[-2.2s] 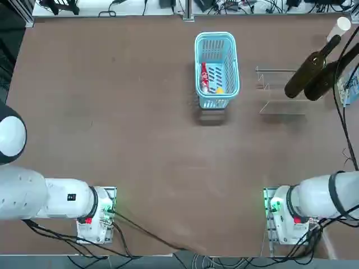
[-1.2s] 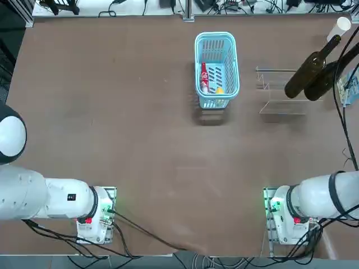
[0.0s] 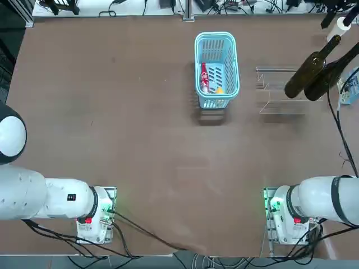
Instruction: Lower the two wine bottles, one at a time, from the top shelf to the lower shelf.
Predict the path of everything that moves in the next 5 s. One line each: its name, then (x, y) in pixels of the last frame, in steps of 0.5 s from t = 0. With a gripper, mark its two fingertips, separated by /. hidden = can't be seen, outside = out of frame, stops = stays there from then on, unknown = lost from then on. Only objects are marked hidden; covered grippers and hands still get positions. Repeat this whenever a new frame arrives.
right gripper: (324, 27)/(346, 25) (321, 36)/(343, 33) (320, 43)/(342, 40) (320, 47)/(341, 44) (321, 48)/(340, 47) (322, 50)/(339, 49) (322, 50)/(338, 48) (321, 49)/(338, 48) (321, 49)/(337, 48) stops

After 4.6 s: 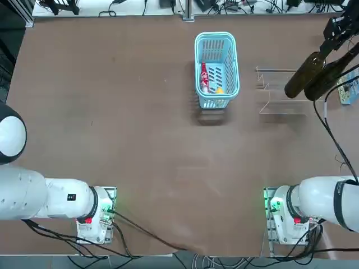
slim olive wine bottle: (310, 69) (310, 69) (310, 65) (308, 49) (299, 39) (292, 36) (286, 36) (282, 39) (280, 45) (281, 49) (281, 50)
right gripper: (322, 49)/(335, 49) (323, 49)/(334, 49) (323, 45)/(335, 44) (321, 26)/(333, 25) (311, 15)/(322, 14) (302, 11)/(313, 11) (295, 13)/(305, 12) (290, 18)/(300, 17) (289, 25)/(299, 24) (289, 29)/(299, 28) (288, 30)/(300, 28)

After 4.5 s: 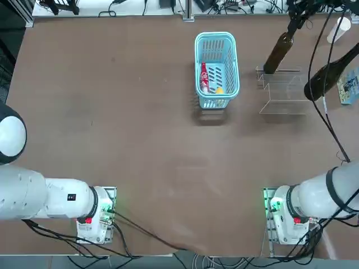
right gripper: (289, 29)/(299, 28) (288, 30)/(300, 28) (288, 31)/(302, 28) (289, 29)/(305, 26) (297, 20)/(316, 17) (317, 13)/(338, 11) (340, 19)/(358, 17) (349, 35)/(358, 33) (350, 46)/(358, 45) (347, 50)/(358, 49) (346, 52)/(358, 51)

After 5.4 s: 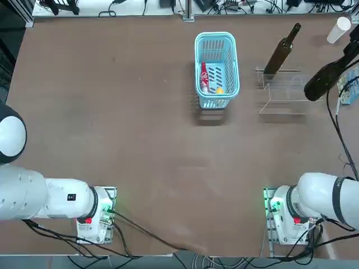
wide dark wine bottle: (329, 75) (329, 75) (329, 75) (329, 75) (329, 75) (329, 75) (329, 75) (330, 68) (329, 60) (324, 49) (318, 46)
right gripper: (345, 53)/(358, 53) (345, 53)/(358, 53) (345, 53)/(358, 53) (345, 53)/(358, 54) (345, 54)/(358, 54) (345, 54)/(356, 55) (346, 54)/(355, 55) (346, 47)/(356, 48) (346, 38)/(356, 39) (340, 25)/(350, 25) (332, 22)/(342, 22)

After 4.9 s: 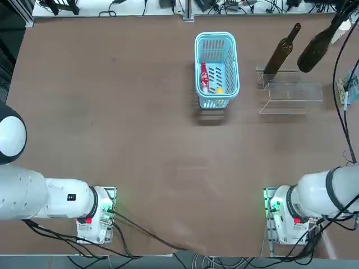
wide dark wine bottle: (319, 46) (316, 47) (313, 47) (310, 47) (308, 48) (307, 50) (306, 52) (306, 53) stops
right gripper: (333, 22)/(343, 22) (330, 23)/(340, 23) (327, 25)/(337, 25) (325, 26)/(334, 26) (322, 27)/(332, 27) (321, 29)/(330, 29) (320, 31)/(330, 30) (319, 32)/(329, 31) (319, 34)/(329, 32) (320, 31)/(333, 27) (322, 28)/(337, 22)

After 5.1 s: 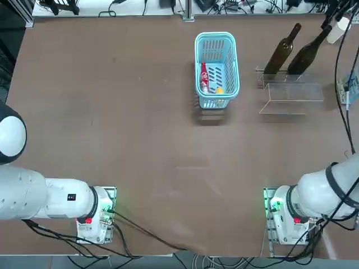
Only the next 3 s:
right gripper: (323, 27)/(338, 20) outside outside outside outside (305, 20)/(325, 17) (305, 20)/(325, 17)

